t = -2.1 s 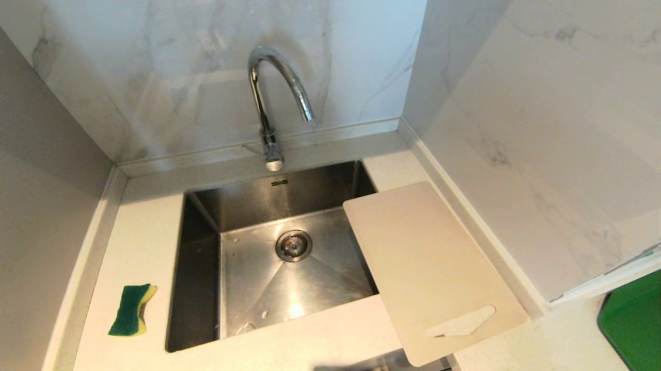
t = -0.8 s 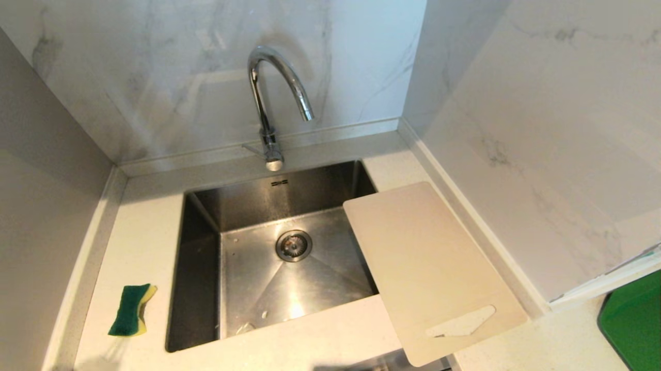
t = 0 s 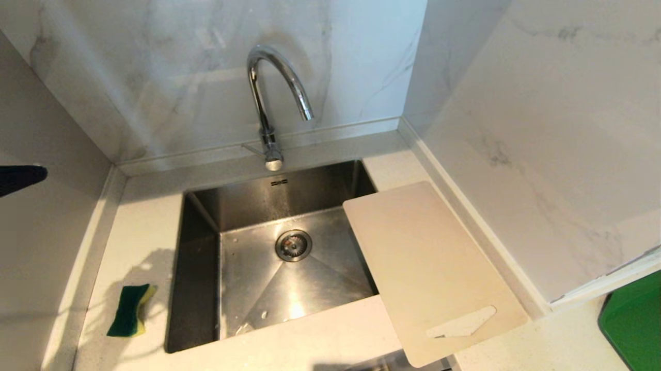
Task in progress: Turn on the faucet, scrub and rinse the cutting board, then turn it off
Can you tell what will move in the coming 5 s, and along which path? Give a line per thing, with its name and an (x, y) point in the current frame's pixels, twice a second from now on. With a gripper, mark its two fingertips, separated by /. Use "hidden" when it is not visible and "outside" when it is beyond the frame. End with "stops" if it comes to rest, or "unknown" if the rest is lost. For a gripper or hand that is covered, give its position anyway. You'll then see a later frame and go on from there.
robot's left gripper: (38, 177)/(39, 178) (104, 141)/(105, 141) (168, 119)/(169, 119) (212, 116)/(213, 116) (238, 124)/(239, 124) (244, 134)/(245, 134) (252, 142)/(252, 142) (254, 145)/(254, 145) (254, 136)/(255, 136) stops

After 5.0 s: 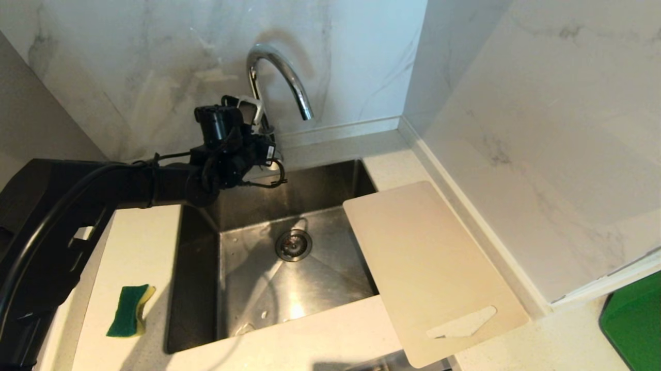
robot's left gripper: (257, 137)/(260, 137) (237, 124)/(265, 130) (227, 126)/(266, 135) (226, 141)/(268, 145) (221, 148)/(264, 144) (217, 149)/(260, 141) (216, 149)/(259, 139) (215, 152)/(257, 142) (214, 154)/(256, 146) (214, 156)/(256, 148) (211, 159)/(253, 151)

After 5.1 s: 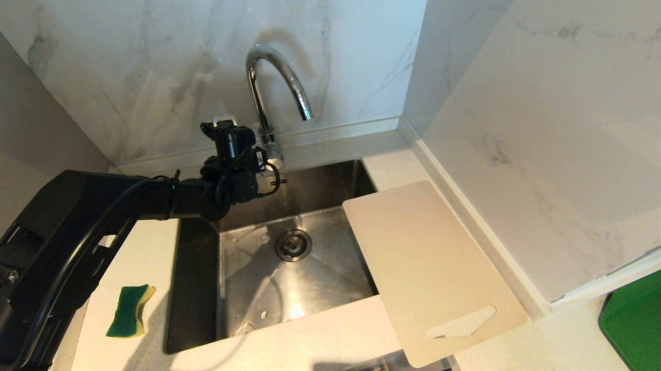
robot's left gripper: (211, 160)/(253, 151) (213, 162)/(254, 154) (214, 165)/(255, 157) (215, 172)/(257, 162) (217, 171)/(258, 161) (214, 158)/(256, 147) (203, 141)/(248, 128) (186, 137)/(221, 130) (182, 168)/(183, 168) (156, 239)/(157, 239) (123, 285)/(155, 281)

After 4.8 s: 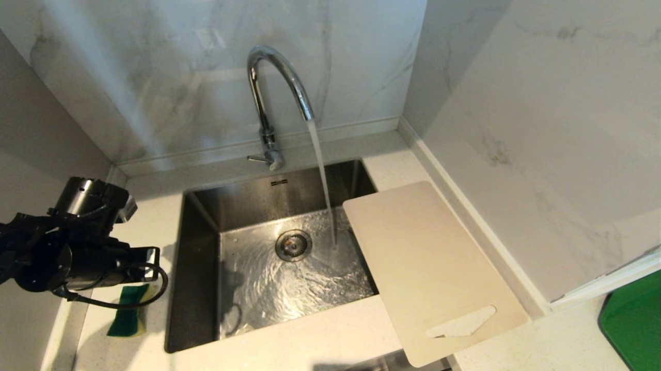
green and yellow sponge: (132, 310) (132, 310) (132, 310) (132, 310) (132, 310) (132, 310) (132, 310) (134, 308) (126, 302) (117, 295) (112, 294)
robot's left gripper: (135, 269)/(153, 267) (106, 297)/(151, 290) (96, 308)/(150, 297) (96, 312)/(152, 298) (100, 316)/(156, 301) (101, 316)/(156, 299) (107, 319)/(153, 305) (134, 311)/(137, 311) (132, 304)/(133, 304) (120, 298)/(122, 297) (114, 291)/(116, 290)

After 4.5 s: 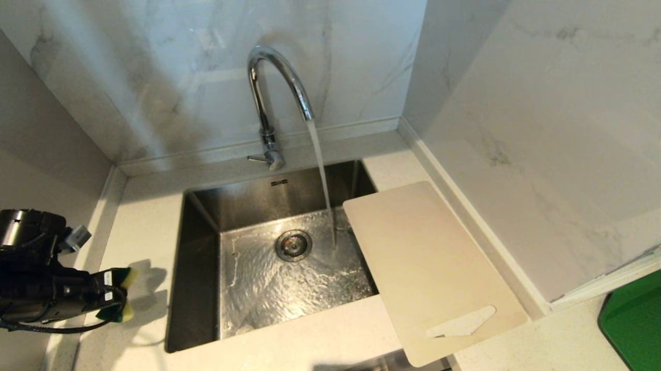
green and yellow sponge: (117, 295) (112, 294) (107, 294) (100, 297) (95, 301) (92, 305) (88, 308) (89, 308) (92, 305) (83, 308) (53, 318)
robot's left gripper: (120, 297)/(121, 297) (114, 291)/(116, 290) (112, 290)/(114, 290) (103, 299)/(104, 299) (99, 305)/(101, 304) (96, 308)/(98, 308) (91, 311)/(93, 311) (94, 312)/(95, 312) (95, 308)/(97, 307) (89, 310)/(90, 310) (53, 319)/(55, 318)

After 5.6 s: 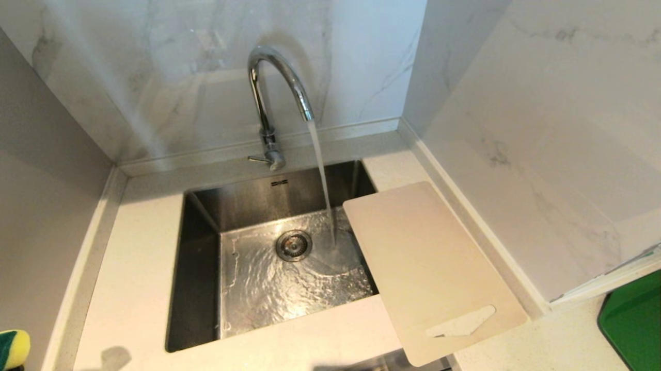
green and yellow sponge: (9, 353) (0, 370) hidden hidden hidden hidden hidden hidden hidden hidden hidden
robot's right gripper: outside outside outside outside outside outside outside outside outside outside (610, 335)/(611, 334)

